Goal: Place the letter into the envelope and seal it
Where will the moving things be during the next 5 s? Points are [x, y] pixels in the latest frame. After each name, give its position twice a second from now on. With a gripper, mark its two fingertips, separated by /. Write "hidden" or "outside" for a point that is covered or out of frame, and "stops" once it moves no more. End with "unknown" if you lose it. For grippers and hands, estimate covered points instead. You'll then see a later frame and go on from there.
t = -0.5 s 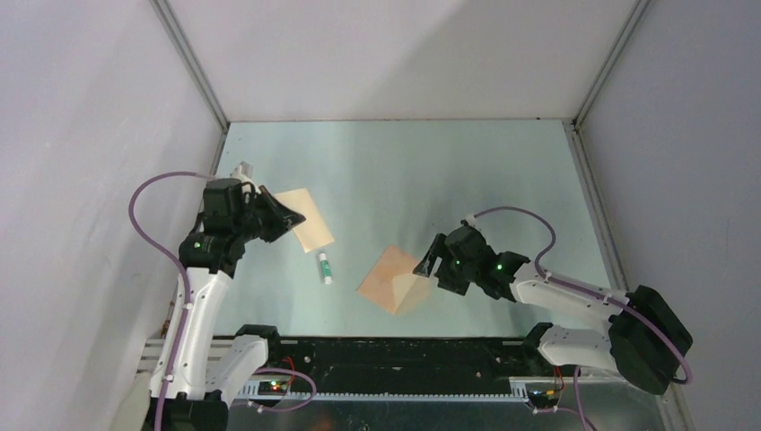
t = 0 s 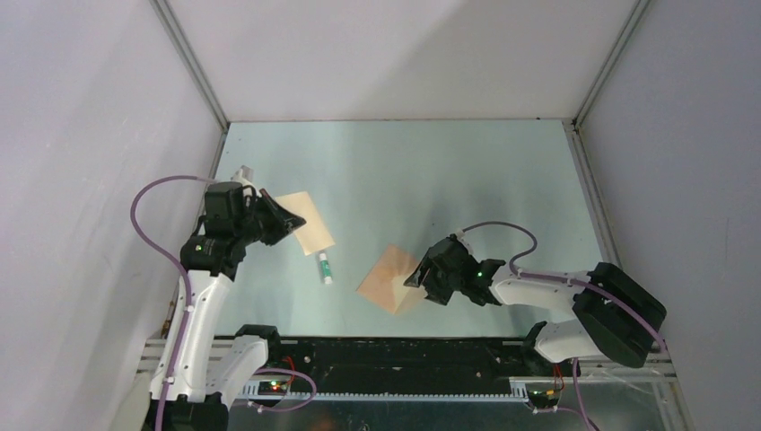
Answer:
cream folded letter: [306, 223] [309, 223] [312, 224] [315, 224] [318, 224] [321, 225] [324, 225] [327, 226] [330, 226] [334, 227] [337, 227]
robot's left gripper: [303, 220]/[303, 220] [305, 219]/[305, 219] [339, 223]/[339, 223] [384, 207]/[384, 207] [412, 210]/[412, 210] [415, 220]/[415, 220] [415, 222]/[415, 222] [416, 222]/[416, 222] [419, 227]/[419, 227] [417, 232]/[417, 232] [416, 236]/[416, 236]
robot's right gripper: [406, 282]/[422, 293] [415, 285]/[415, 285] [441, 228]/[441, 228] [447, 237]/[447, 237] [444, 235]/[444, 235] [440, 231]/[440, 231] [435, 230]/[435, 230] [429, 232]/[429, 232] [423, 230]/[423, 230] [421, 236]/[421, 236] [417, 234]/[417, 234]

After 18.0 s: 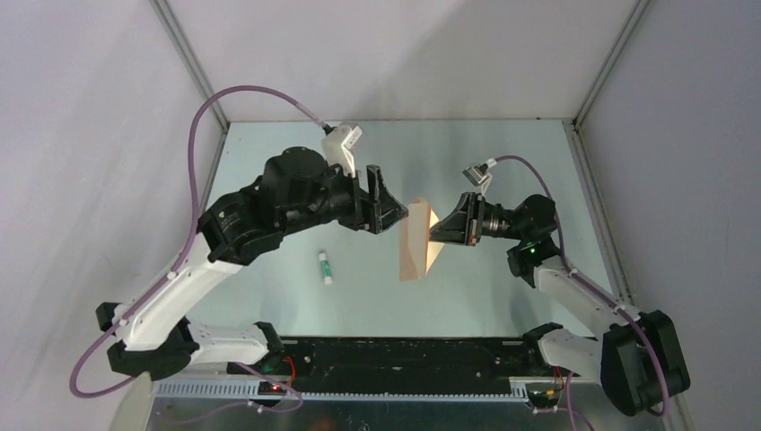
robot's left gripper: [380, 202]/[407, 209] [394, 205]/[427, 213] [406, 212]/[435, 220] [420, 215]/[420, 215] [417, 214]/[417, 214] [421, 222]/[421, 222] [423, 222]/[423, 222] [420, 220]/[420, 220] [427, 228]/[427, 228] [424, 226]/[424, 226] [430, 233]/[430, 233]

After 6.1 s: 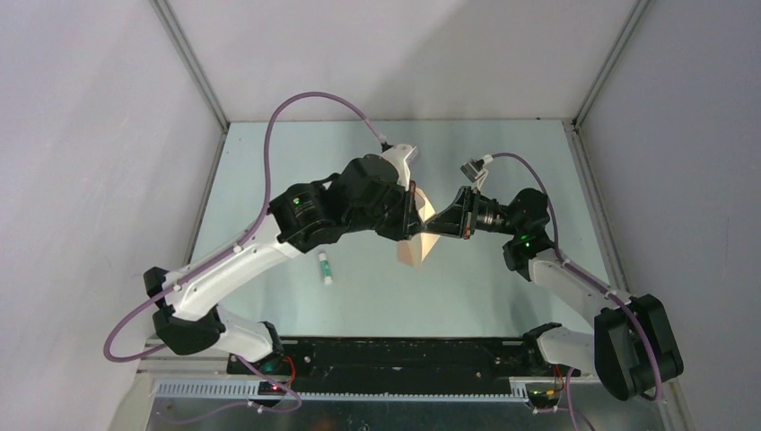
cream folded letter: [417, 227] [416, 228] [414, 229] [412, 228] [410, 227] [415, 225] [415, 230] [417, 237] [414, 255] [411, 267] [410, 275]
tan envelope: [416, 230] [413, 232] [410, 233] [409, 233] [408, 232] [413, 229] [413, 233] [416, 239] [416, 255] [413, 268] [411, 275]
robot's left gripper: [423, 226]/[423, 226] [425, 227]/[425, 227] [424, 229]/[424, 229] [413, 227]/[435, 232] [394, 209]/[426, 219] [362, 220]/[392, 224] [365, 226]/[387, 235] [346, 195]/[370, 207] [356, 170]/[376, 199] [390, 197]/[401, 222] [404, 218]/[412, 239]
robot's right gripper: [420, 226]/[420, 226] [418, 227]/[418, 227] [416, 229]/[416, 229] [415, 229]/[415, 229] [416, 225]/[416, 225] [422, 222]/[422, 222] [423, 224]/[423, 224] [420, 226]/[420, 226] [420, 253]/[420, 253] [419, 270]/[419, 270] [419, 271]/[419, 271]

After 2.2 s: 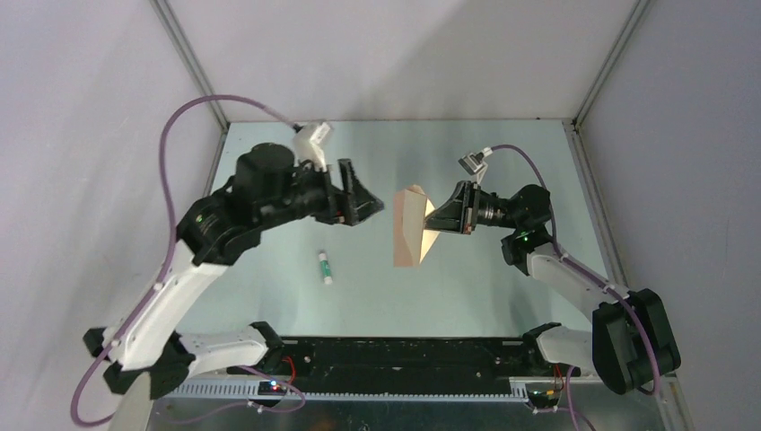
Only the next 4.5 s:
cream folded letter: [413, 225] [415, 227] [415, 232] [418, 242] [412, 261] [410, 272] [411, 276] [412, 281] [415, 282] [419, 283]
tan envelope: [411, 229] [413, 230] [413, 234] [419, 242] [414, 262] [412, 273] [410, 277] [407, 284] [414, 283] [421, 283]
robot's left gripper: [357, 200]/[384, 204] [373, 238]/[401, 241] [351, 212]/[372, 221] [346, 187]/[370, 206] [374, 183]/[388, 212] [397, 205]/[406, 228] [407, 223]/[414, 244] [413, 236]/[416, 247] [413, 235]/[416, 253] [415, 237]/[418, 258]
robot's right gripper: [419, 222]/[419, 222] [422, 223]/[422, 223] [423, 228]/[423, 228] [423, 234]/[423, 234] [422, 262]/[422, 262] [419, 271]/[419, 271] [419, 271]/[419, 271] [420, 274]/[420, 274] stops

